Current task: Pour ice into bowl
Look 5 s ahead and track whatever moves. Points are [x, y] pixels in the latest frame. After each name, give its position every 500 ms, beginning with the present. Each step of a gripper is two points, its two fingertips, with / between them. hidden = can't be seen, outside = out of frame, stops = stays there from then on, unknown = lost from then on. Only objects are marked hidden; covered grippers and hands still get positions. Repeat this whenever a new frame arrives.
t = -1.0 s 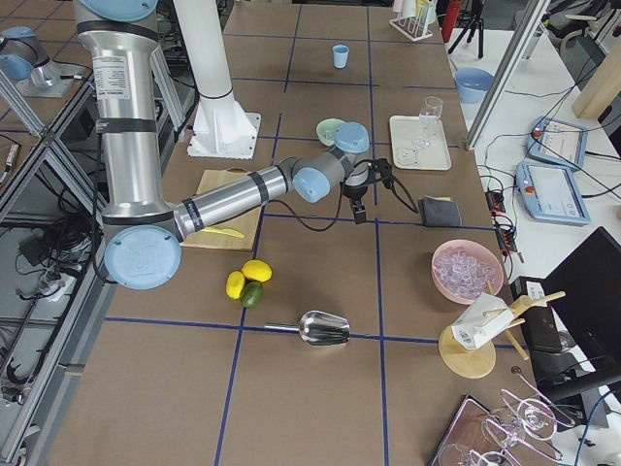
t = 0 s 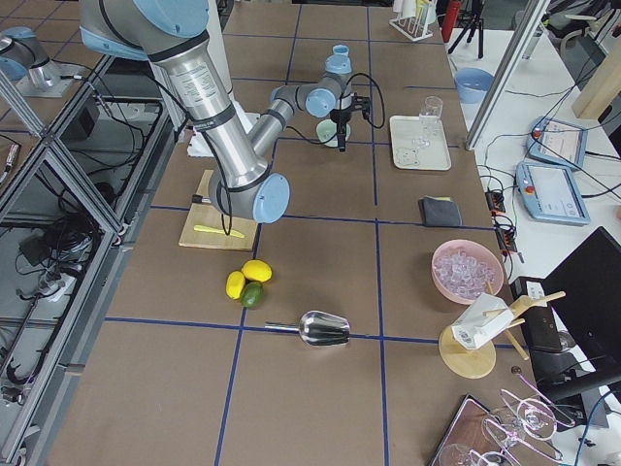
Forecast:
light green bowl: [333, 133] [333, 133] [333, 133] [333, 133] [333, 133] [334, 132] [338, 129] [339, 139] [339, 168] [339, 196] [338, 211]
robot's right gripper: [342, 136]/[342, 152] [340, 133]/[339, 147] [336, 137]/[335, 149] [334, 142]/[334, 147] [333, 142]/[333, 146] [334, 141]/[334, 142] [338, 133]/[338, 134] [342, 146]/[342, 147] [342, 184]/[342, 185] [337, 217]/[337, 218] [335, 233]/[335, 234]

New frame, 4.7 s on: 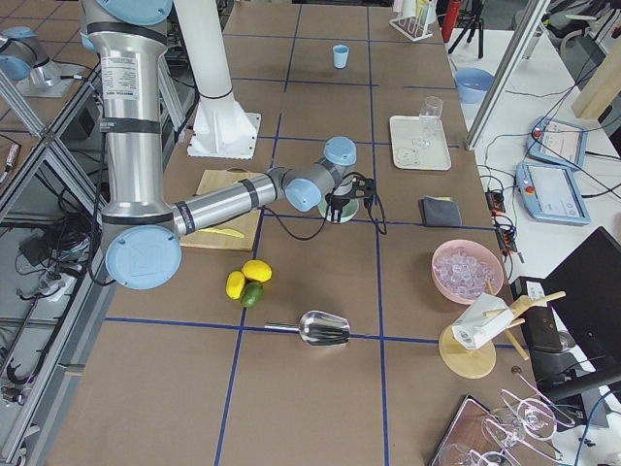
light green bowl: [339, 206] [338, 213] [338, 221] [338, 224] hidden hidden hidden [338, 224] stops
robot's right gripper: [336, 223]/[335, 224] [335, 238]/[335, 240] [337, 239]/[337, 241] [343, 227]/[342, 247] [352, 245]/[354, 272] [333, 294]/[338, 326] [316, 314]/[318, 348] [322, 302]/[322, 336] [319, 307]/[319, 341] stops

